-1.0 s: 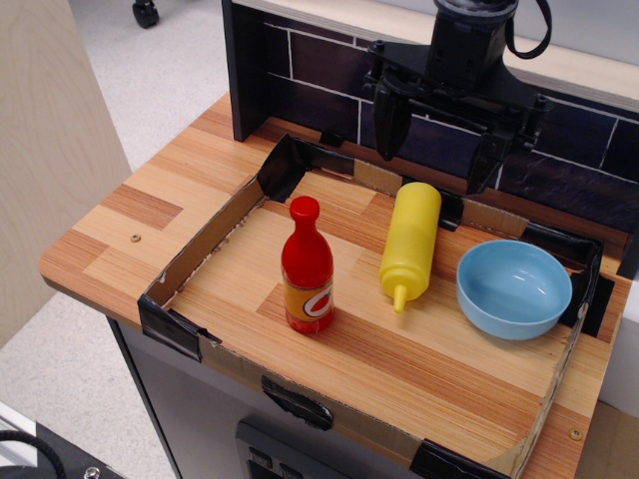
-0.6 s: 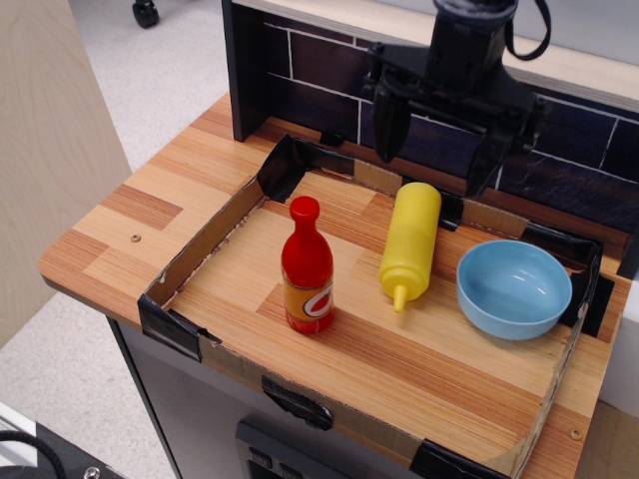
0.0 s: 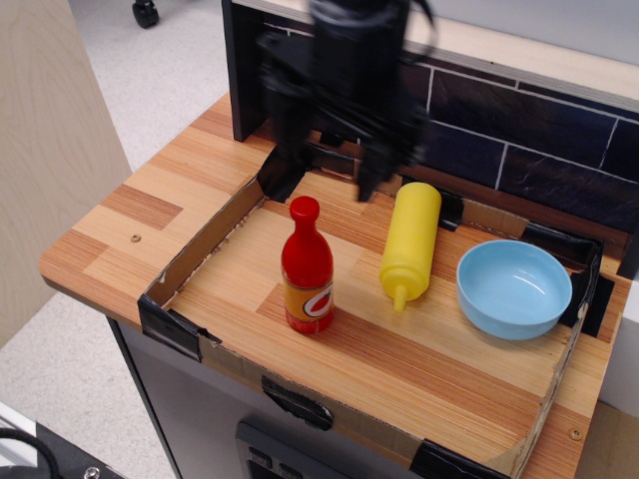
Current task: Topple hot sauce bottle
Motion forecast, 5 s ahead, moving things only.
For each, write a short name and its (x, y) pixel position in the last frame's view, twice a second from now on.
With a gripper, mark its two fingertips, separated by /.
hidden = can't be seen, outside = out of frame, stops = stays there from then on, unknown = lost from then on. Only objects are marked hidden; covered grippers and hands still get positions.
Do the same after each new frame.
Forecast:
red hot sauce bottle: (308, 271) (308, 271) (308, 271) (306, 271) (307, 237) (316, 207) (310, 203) (263, 222) (246, 241) (255, 253) (255, 253)
black robot gripper: (289, 165)/(364, 199) (262, 179)/(337, 214) (258, 197)/(329, 241) (273, 217)/(317, 242) (277, 201)/(313, 216) (282, 182)/(318, 193) (270, 190)/(302, 199) (198, 237)/(226, 252) (174, 265)/(212, 291) (170, 258)/(236, 299) (173, 234)/(244, 269)

